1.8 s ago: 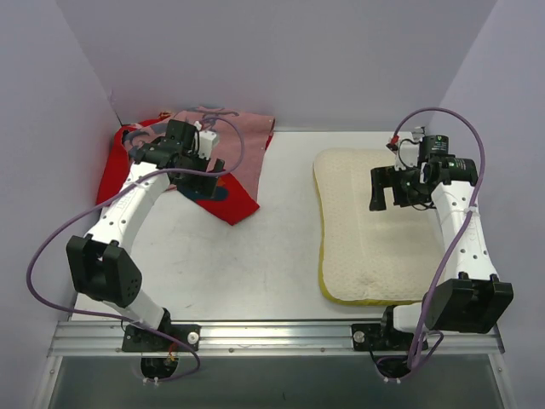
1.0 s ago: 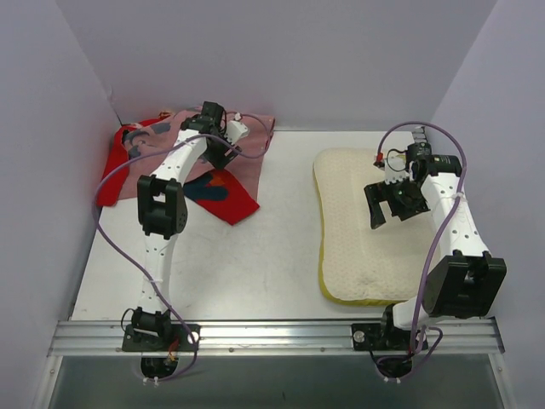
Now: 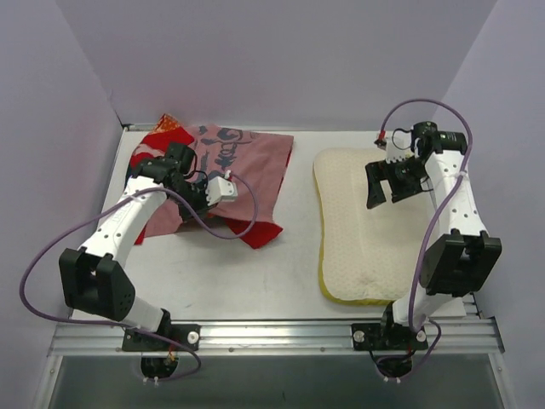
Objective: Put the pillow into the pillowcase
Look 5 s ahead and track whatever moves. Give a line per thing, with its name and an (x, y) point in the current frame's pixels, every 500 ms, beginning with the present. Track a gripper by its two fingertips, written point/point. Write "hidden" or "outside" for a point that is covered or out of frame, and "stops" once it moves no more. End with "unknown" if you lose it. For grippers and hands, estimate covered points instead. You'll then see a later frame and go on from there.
cream pillow with yellow edge: (381, 228) (381, 228) (381, 228) (381, 228) (381, 228) (381, 228) (382, 228) (382, 228) (382, 200) (377, 193) (376, 194)
red and pink patterned pillowcase: (209, 181) (213, 221) (210, 222) (207, 221) (205, 220) (203, 220) (203, 220) (202, 220) (199, 217) stops
robot's left gripper: (205, 219)/(205, 219) (204, 235)/(205, 242) (187, 206)/(197, 212) (150, 208)/(154, 208) (208, 180)/(224, 189) (271, 224)/(285, 235) (288, 225)/(300, 235) (288, 227)/(288, 227) (282, 206)/(282, 206) (268, 198)/(268, 198) (260, 199)/(260, 199)
robot's right gripper: (367, 207)/(392, 201) (325, 197)/(343, 189) (297, 198)/(310, 192) (278, 218)/(286, 214) (285, 182)/(299, 177) (373, 214)/(398, 218) (386, 248)/(412, 253) (388, 257)/(410, 259) (398, 223)/(415, 218) (358, 162)/(387, 153) (346, 181)/(369, 179)

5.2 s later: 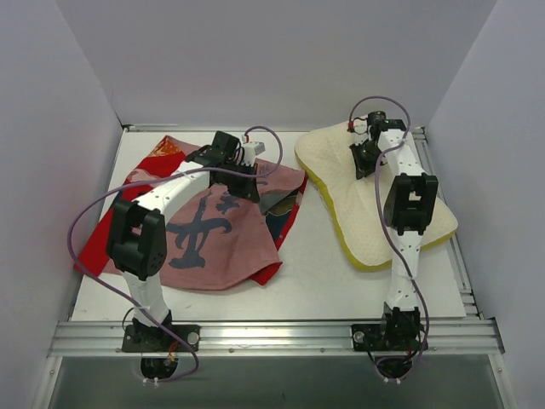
cream pillow with yellow edge: (376, 195) (375, 210) (353, 249) (347, 223) (339, 210) (336, 218) (327, 233) (320, 245) (320, 245) (318, 243) (312, 243)
robot's left gripper: (260, 200)/(260, 200) (260, 192)/(260, 192) (259, 189)/(259, 189) (257, 202)/(257, 202) (264, 209)/(264, 209) (276, 201)/(276, 201) (279, 211)/(281, 213) (280, 158)/(293, 170) (296, 171)/(307, 180) (307, 178)/(307, 178) (312, 176)/(312, 176)
robot's right gripper: (358, 180)/(361, 179) (382, 200)/(384, 198) (358, 243)/(358, 240) (342, 205)/(342, 203) (329, 201)/(331, 199) (310, 201)/(313, 201) (290, 217)/(297, 217) (353, 191)/(374, 197) (360, 230)/(374, 233) (358, 221)/(360, 221) (346, 217)/(347, 218)

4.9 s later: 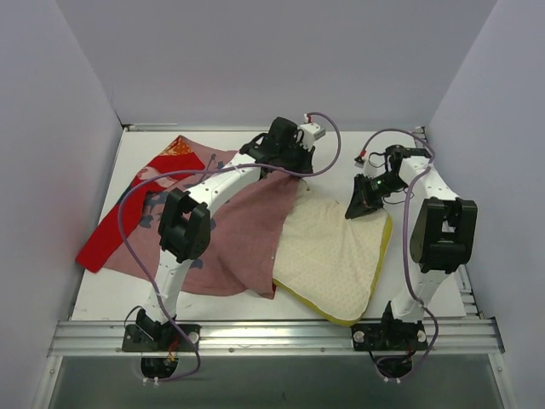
cream pillow with yellow edge: (313, 244) (308, 239) (321, 253) (324, 258) (318, 255) (318, 252) (318, 249) (318, 255) (318, 263) (319, 258) (320, 255)
red and pink patterned pillowcase: (201, 220) (203, 221) (208, 224) stops
robot's left gripper: (313, 175)/(313, 175) (320, 183)/(320, 183) (313, 165)/(313, 165) (312, 177)/(312, 177) (310, 173)/(310, 173) (317, 173)/(317, 173) (313, 182)/(314, 183) (265, 133)/(275, 147) (276, 156)/(280, 174) (287, 190)/(287, 190) (277, 181)/(287, 193)
robot's right gripper: (346, 217)/(347, 217) (334, 201)/(336, 202) (339, 223)/(350, 215) (328, 211)/(344, 212) (318, 204)/(320, 204) (312, 198)/(314, 197) (314, 190)/(316, 189) (313, 203)/(314, 200) (309, 224)/(310, 220) (319, 206)/(321, 204) (317, 194)/(319, 193)

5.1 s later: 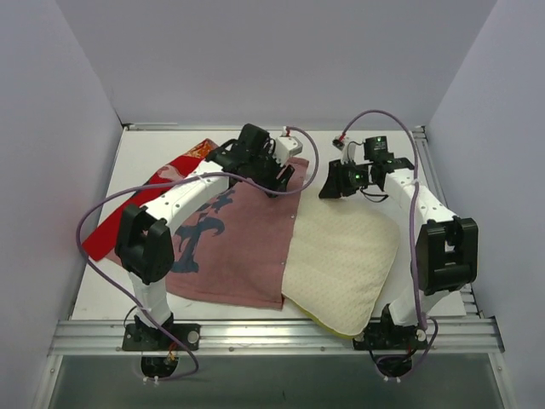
cream pillow with yellow edge: (320, 254) (321, 257) (319, 257) (318, 251) (317, 255) (314, 261) (322, 255) (336, 244) (330, 250) (328, 250) (337, 256)
red and pink patterned pillowcase: (209, 228) (209, 228) (209, 229) (209, 228) (208, 230) (206, 231) (219, 227) (239, 222) (238, 222) stops
robot's left gripper: (275, 181)/(286, 194) (284, 177)/(297, 189) (306, 190)/(306, 190) (330, 202)/(330, 202) (293, 159)/(310, 172) (293, 180)/(307, 191) (329, 189)/(329, 189) (351, 183)/(351, 183) (332, 159)/(332, 159) (332, 168)/(332, 168) (302, 174)/(318, 189)
robot's right gripper: (319, 197)/(325, 195) (342, 207)/(361, 213) (346, 225)/(348, 226) (343, 208)/(344, 209) (345, 219)/(347, 219) (344, 225)/(345, 225) (345, 219)/(347, 220) (355, 195)/(356, 195) (348, 205)/(349, 203) (346, 204)/(347, 202) (368, 222)/(372, 218)

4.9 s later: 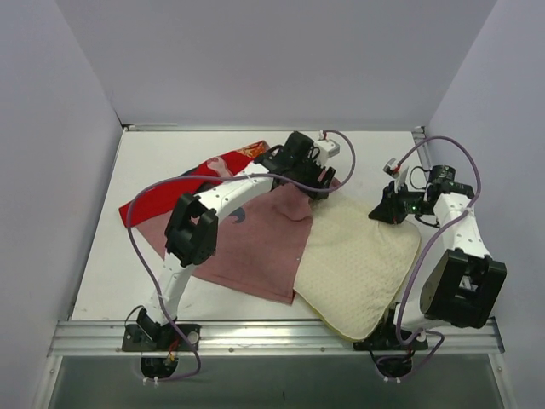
cream pillow with yellow edge: (337, 255) (337, 258) (334, 262) (334, 260) (333, 257) (332, 256) (330, 254) (339, 248) (348, 244) (349, 244) (344, 249)
red and pink patterned pillowcase: (234, 224) (235, 224) (236, 224) (243, 226) (244, 229) (243, 226) (241, 224) (246, 224) (252, 224) (256, 227) (251, 232)
robot's left gripper: (313, 184)/(327, 196) (285, 167)/(300, 186) (306, 197)/(306, 197) (341, 217)/(341, 217) (319, 187)/(325, 194) (267, 184)/(280, 200) (203, 191)/(223, 196) (205, 204)/(216, 210) (241, 207)/(248, 225) (279, 168)/(291, 183) (302, 189)/(304, 193)
robot's right gripper: (369, 215)/(370, 214) (370, 218)/(386, 216) (362, 235)/(365, 235) (357, 221)/(359, 221) (355, 217)/(358, 217) (345, 193)/(360, 189) (304, 256)/(311, 223) (297, 254)/(297, 252) (318, 240)/(327, 225) (355, 200)/(372, 199) (347, 207)/(348, 207)

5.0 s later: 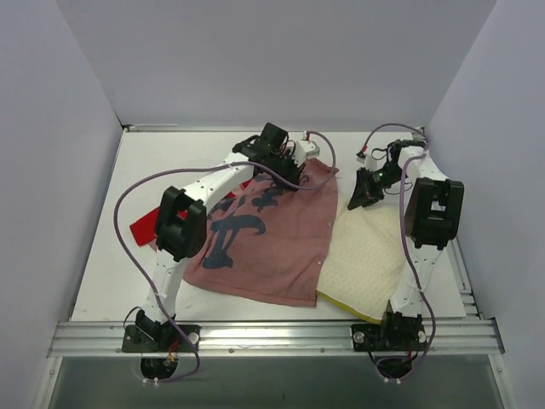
cream pillow with yellow edge: (345, 249) (339, 250) (335, 252) (326, 251) (332, 208) (328, 196) (312, 213) (311, 219) stops
red and pink patterned pillowcase: (251, 232) (243, 232) (239, 232) (236, 233) (243, 198) (246, 187) (242, 200) (238, 206) (238, 207) (229, 207) (221, 217)
robot's left gripper: (299, 190)/(299, 190) (296, 134)/(307, 153) (281, 153)/(292, 169) (301, 170)/(301, 170) (315, 137)/(315, 137) (303, 106)/(303, 106) (258, 274)/(258, 274) (241, 194)/(253, 213) (249, 177)/(259, 186) (186, 161)/(186, 161) (144, 217)/(162, 213)
robot's right gripper: (348, 208)/(350, 208) (345, 201)/(361, 203) (353, 216)/(372, 216) (349, 214)/(350, 214) (346, 184)/(348, 184) (343, 176)/(345, 174) (337, 267)/(337, 247) (339, 228)/(351, 211) (329, 228)/(343, 224) (331, 233)/(341, 231) (332, 231)/(343, 229)

